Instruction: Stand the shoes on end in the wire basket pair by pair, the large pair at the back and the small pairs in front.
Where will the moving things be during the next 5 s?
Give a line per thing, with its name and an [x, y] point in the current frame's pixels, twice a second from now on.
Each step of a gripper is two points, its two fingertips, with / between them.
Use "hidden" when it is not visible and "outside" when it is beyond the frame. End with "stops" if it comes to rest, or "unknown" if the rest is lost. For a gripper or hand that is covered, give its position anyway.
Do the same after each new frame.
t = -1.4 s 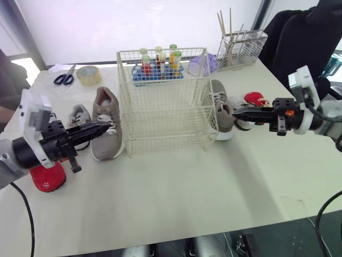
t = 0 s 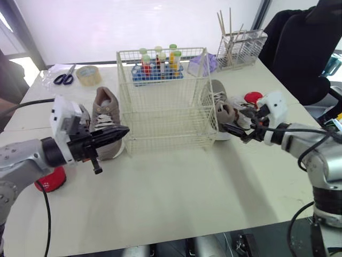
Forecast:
white wire basket: [166, 101] [166, 101] [166, 101] [166, 101] [163, 104] [160, 106] stops
left gripper: [129, 128]/[129, 130] [128, 127]/[128, 129] [127, 126]/[127, 127] [127, 124]/[127, 126] [128, 122]/[128, 124] [129, 121]/[129, 123] [129, 121]/[129, 122] [130, 121]/[130, 123] [131, 120]/[131, 122] [134, 118]/[134, 120] [135, 120]/[135, 122]
right gripper: [239, 110]/[222, 126] [218, 118]/[208, 134] [197, 126]/[195, 142] [187, 134]/[187, 143] [187, 140]/[186, 144] [186, 142]/[186, 146] [184, 143]/[184, 147] [183, 134]/[184, 146] [209, 107]/[203, 126] [239, 96]/[221, 105] [228, 109]/[214, 117]

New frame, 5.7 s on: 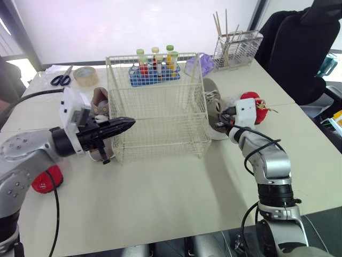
large grey sneaker: [214, 109] [233, 45] [202, 38] [159, 44] [162, 48] [164, 52] [166, 56] [168, 60] [171, 65] [170, 66] [172, 56]
left gripper: [135, 120]/[135, 122] [136, 111]/[136, 113] [109, 84]/[112, 88] [76, 54]/[83, 58] [85, 60]/[91, 64] [94, 67]/[100, 69] [103, 74]/[109, 75] [112, 81]/[117, 81] [120, 88]/[126, 87] [127, 95]/[132, 94] [122, 108]/[132, 116]
right gripper: [220, 114]/[217, 118] [246, 57]/[242, 61] [235, 43]/[231, 51] [214, 39]/[209, 51] [211, 43]/[206, 53] [208, 47]/[203, 54] [205, 51]/[200, 56] [202, 56]/[197, 58] [198, 60]/[194, 59] [195, 60]/[191, 58] [196, 43]/[190, 45]

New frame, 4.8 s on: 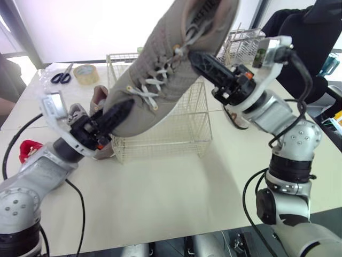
large grey sneaker: [167, 64] [179, 43] [184, 25] [179, 36] [177, 52] [173, 62] [178, 65] [185, 66] stops
left gripper: [128, 99]/[134, 100] [113, 122]/[128, 141] [118, 121]/[133, 143] [122, 118]/[137, 139] [128, 115]/[144, 137] [131, 115]/[147, 137] [110, 104]/[128, 124] [75, 89]/[88, 101] [69, 89]/[73, 91] [95, 98]/[98, 100] [98, 98]/[100, 106]
right gripper: [193, 56]/[189, 54] [199, 24]/[192, 32] [200, 6]/[195, 13] [194, 18]/[189, 37] [188, 39]/[184, 60] [191, 45]/[187, 73] [202, 37]/[200, 72] [194, 53]/[197, 92] [170, 85]/[176, 125] [169, 81]/[173, 123] [169, 81]/[172, 122]

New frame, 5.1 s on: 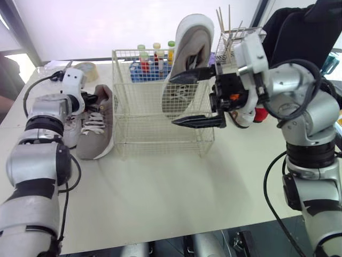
large grey sneaker: [188, 65] [191, 64] [196, 64] [196, 64] [195, 65] [193, 67] [192, 68] [190, 68] [189, 68] stops
large grey sneaker: [98, 123] [60, 54] [96, 5] [137, 17] [153, 30] [153, 44] [153, 59] [147, 65] [137, 66] [135, 66] [134, 65]
small white shoe with white laces: [72, 126] [74, 124] [82, 121] [80, 122] [80, 123] [81, 124] [82, 125] [81, 125] [79, 126] stops
left gripper: [98, 97]/[100, 108] [38, 16]/[42, 22] outside [138, 4]/[149, 5] [132, 13]/[148, 17] [123, 29]/[148, 36] [114, 44]/[147, 55] [103, 57]/[137, 72] [91, 70]/[121, 86] [110, 89]/[131, 109] [125, 104]/[140, 128]
right gripper: [169, 81]/[172, 122] [172, 79]/[174, 118] [177, 76]/[177, 113] [185, 78]/[182, 115] [188, 79]/[183, 116] [187, 79]/[184, 116] [187, 80]/[184, 117] [193, 76]/[189, 111] [205, 69]/[197, 101] [228, 92]/[218, 110] [247, 111]/[235, 118]

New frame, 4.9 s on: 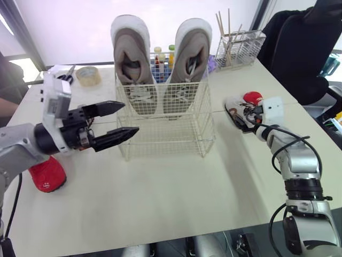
small white shoe with brown laces: [240, 113] [238, 113] [238, 101] hidden [151, 64] [145, 82] [142, 94] [151, 80] [162, 67] [164, 69] [164, 71]
left gripper: [125, 104]/[139, 128] [126, 104]/[141, 128] [125, 100]/[141, 123] [123, 85]/[137, 105] [111, 82]/[118, 97] [109, 91]/[115, 103] [118, 93]/[127, 103] [131, 87]/[138, 91] [144, 80]/[149, 80] [147, 83]/[152, 83] [148, 86]/[153, 86]
right gripper: [247, 111]/[235, 117] [243, 112]/[233, 122] [245, 102]/[237, 109] outside [184, 62]/[183, 76] [174, 76]/[178, 89] [172, 89]/[179, 97] [192, 84]/[193, 87] [200, 77]/[197, 74] [189, 54]/[189, 49] [187, 54]/[185, 49]

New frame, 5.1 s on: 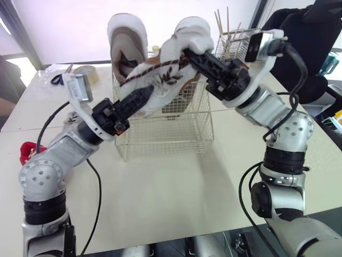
small white shoe with brown laces: [165, 71] [187, 63] [195, 74] [193, 94] [192, 99] [192, 100] [196, 101] stops
small white shoe with white laces: [75, 127] [75, 127] [75, 127] [75, 127] [74, 127] [71, 128] [74, 127] [75, 126] [76, 119] [71, 92] [45, 22]
left gripper: [149, 86]/[153, 86] [128, 111]/[139, 121] [121, 120]/[135, 135] [123, 120]/[138, 135] [122, 119]/[138, 134] [102, 112]/[117, 126] [64, 105]/[69, 109] [70, 114]/[73, 117] [75, 111]/[76, 116] [67, 84]/[71, 91] [35, 8]/[38, 15]
right gripper: [187, 55]/[184, 50] [200, 39]/[198, 48] [200, 49]/[199, 64] [191, 73]/[194, 90] [194, 74]/[197, 102] [203, 54]/[205, 90] [178, 84]/[189, 127] [173, 91]/[184, 133] [176, 89]/[184, 130] [177, 87]/[184, 128] [177, 86]/[184, 124]

